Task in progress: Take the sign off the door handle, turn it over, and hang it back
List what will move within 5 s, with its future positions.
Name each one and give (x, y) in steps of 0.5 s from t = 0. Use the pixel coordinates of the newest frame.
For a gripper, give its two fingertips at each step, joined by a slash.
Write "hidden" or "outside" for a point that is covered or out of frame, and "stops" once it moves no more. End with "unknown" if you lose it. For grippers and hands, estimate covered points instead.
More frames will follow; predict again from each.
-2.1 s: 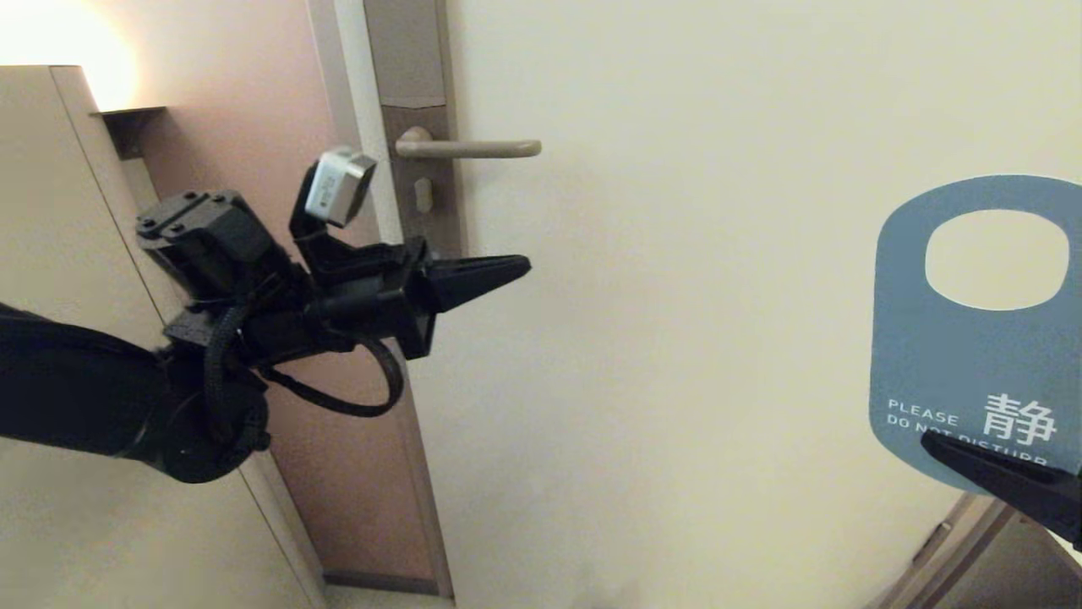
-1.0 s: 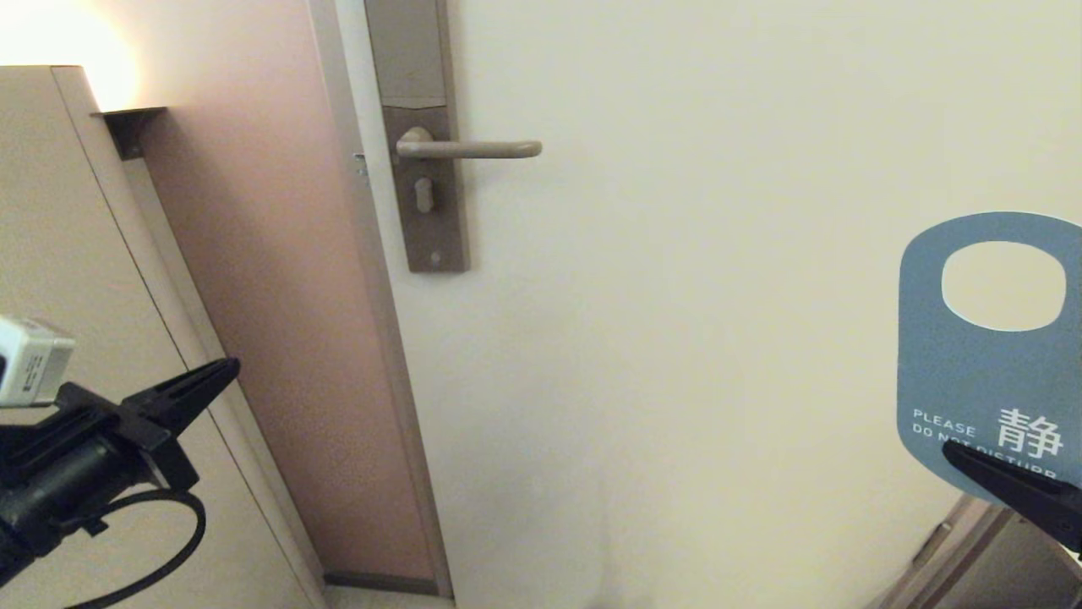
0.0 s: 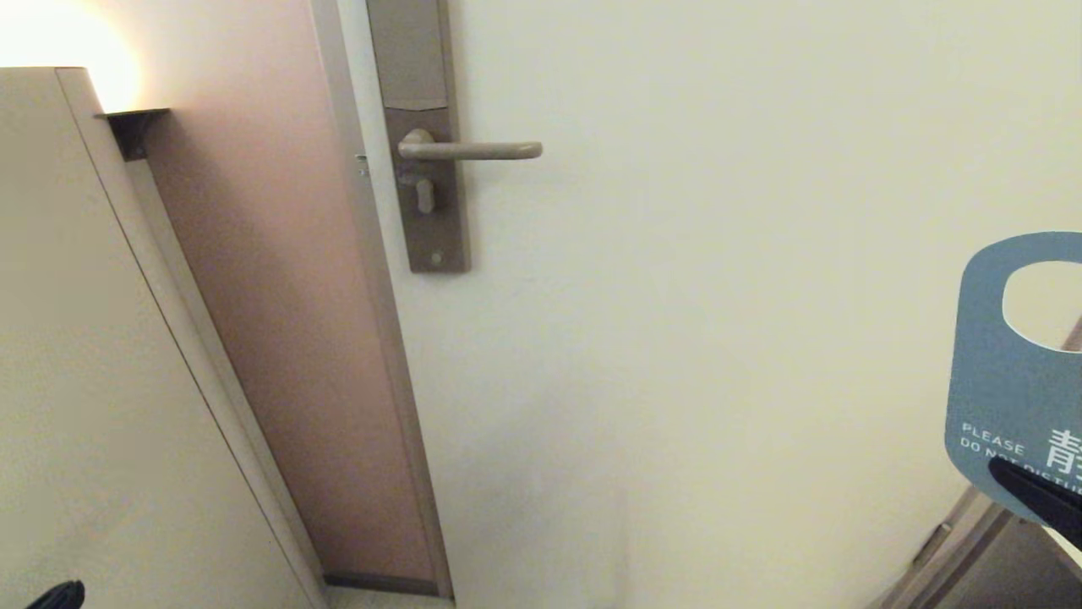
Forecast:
blue and cream door sign: (1041, 384) (1062, 405) (1078, 426) (1080, 414) (1073, 342) (1038, 255) (978, 191) (867, 165) (748, 172) (678, 181) (626, 185)
robot's left gripper: (68, 592)/(71, 593) outside outside outside stops
robot's right gripper: (990, 457)/(993, 455) (1027, 466)/(1030, 465) (1026, 484)/(1029, 483) (1038, 491)/(1041, 490) (1053, 425)/(1056, 424) (999, 326)/(1002, 325) (905, 274)/(908, 274) (807, 251)/(809, 250) (711, 253)/(713, 253) (645, 251)/(647, 251) (614, 249)/(617, 249)

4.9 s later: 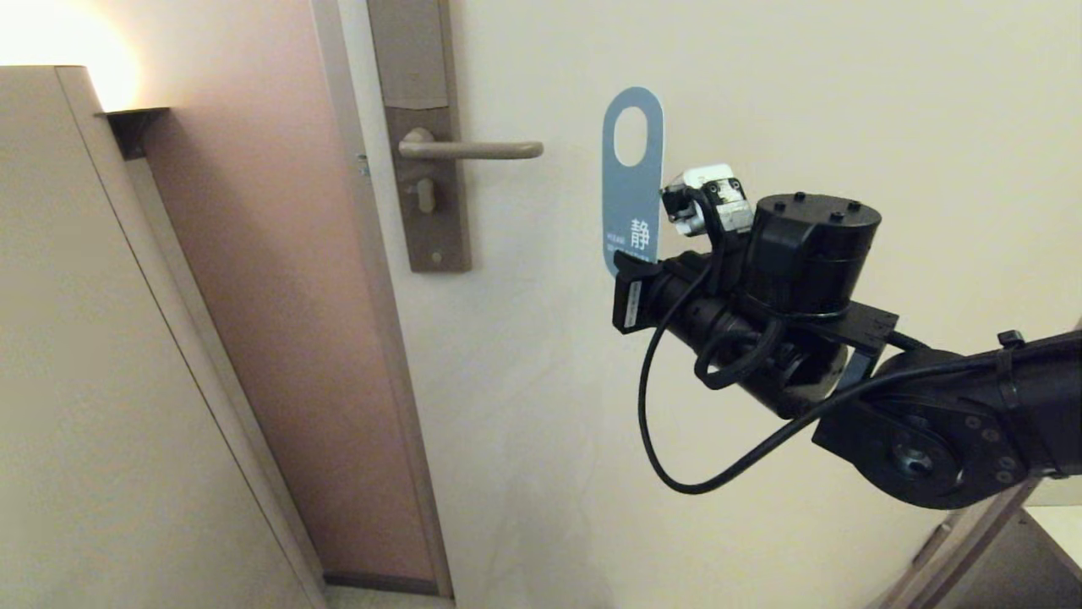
blue and cream door sign: (632, 186) (588, 181) (570, 193) (558, 200) (541, 204) (522, 208) (511, 211) stops
robot's right gripper: (618, 251)/(621, 251) (579, 244)/(582, 244) (565, 256)/(567, 255) (555, 257)/(557, 256) (541, 249)/(543, 248) (517, 261)/(519, 260) (495, 273)/(530, 259) (481, 272)/(548, 245) (489, 256)/(571, 226) (529, 232)/(592, 211) (565, 220)/(567, 220)

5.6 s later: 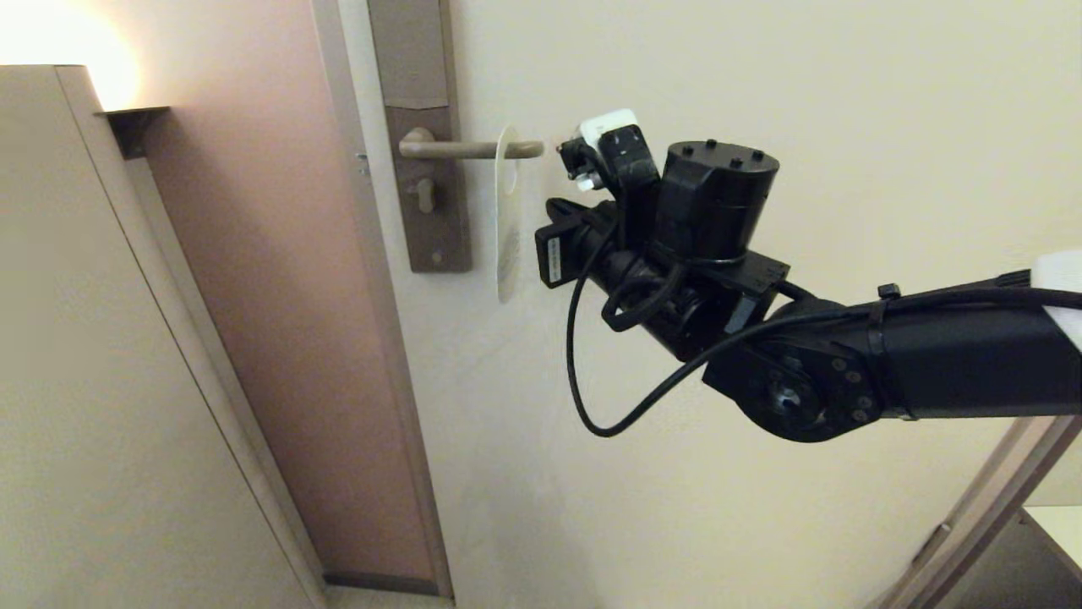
blue and cream door sign: (507, 213) (507, 213) (501, 213) (486, 213) (465, 213) (453, 211) (442, 211) (431, 211) (424, 211) stops
robot's right gripper: (552, 199)/(553, 199) (527, 203)/(529, 203) (508, 195)/(510, 195) (497, 200)/(499, 200) (464, 208)/(466, 207) (441, 204)/(443, 203) (429, 203)/(431, 203) (428, 193)/(430, 192) (430, 199)/(431, 198) (423, 184)/(425, 183) (406, 192)/(408, 191)

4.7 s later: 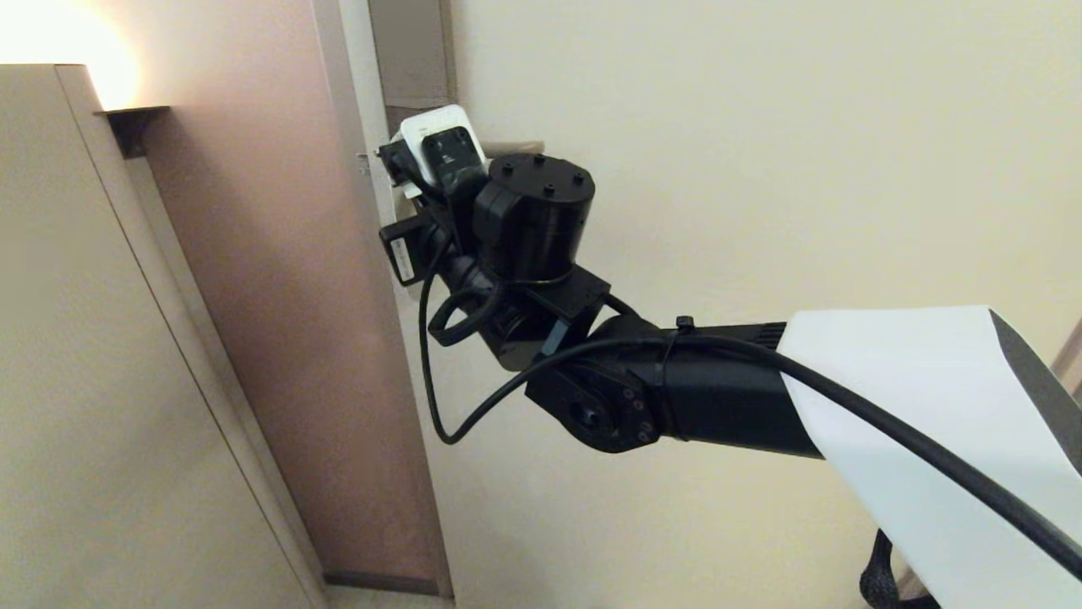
robot's right gripper: (416, 181)/(418, 181) (404, 203)/(406, 202) (414, 227)/(416, 226) (426, 239)/(427, 239) (422, 214)/(423, 213) (391, 186)/(393, 185) (376, 230)/(378, 229) (422, 227)/(424, 226) (433, 212)/(435, 211) (410, 195)/(412, 194) (370, 219)/(372, 219)

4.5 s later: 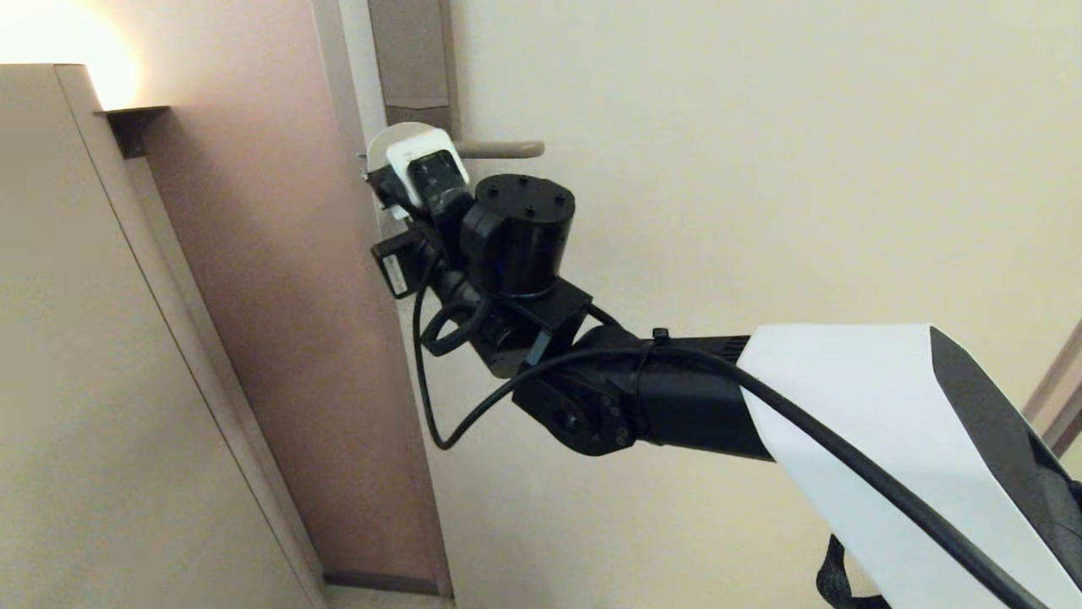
robot's right gripper: (405, 195)/(408, 194) (370, 221)/(372, 220) (400, 216)/(402, 215) (431, 191)/(433, 191) (476, 207)/(477, 206) (560, 257)/(561, 256) (758, 240)/(759, 239) (940, 191)/(942, 190) outside outside outside

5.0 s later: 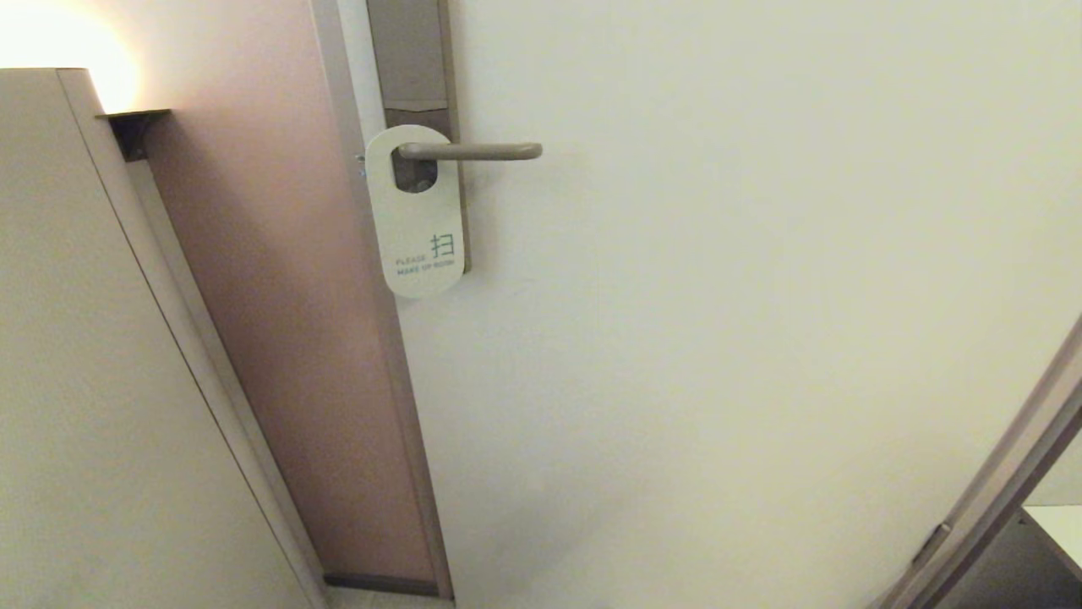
robot's left gripper: outside outside outside outside outside outside outside (20, 565)/(23, 566) (181, 383)/(183, 384) (285, 303)/(287, 303) (353, 266)/(355, 267)

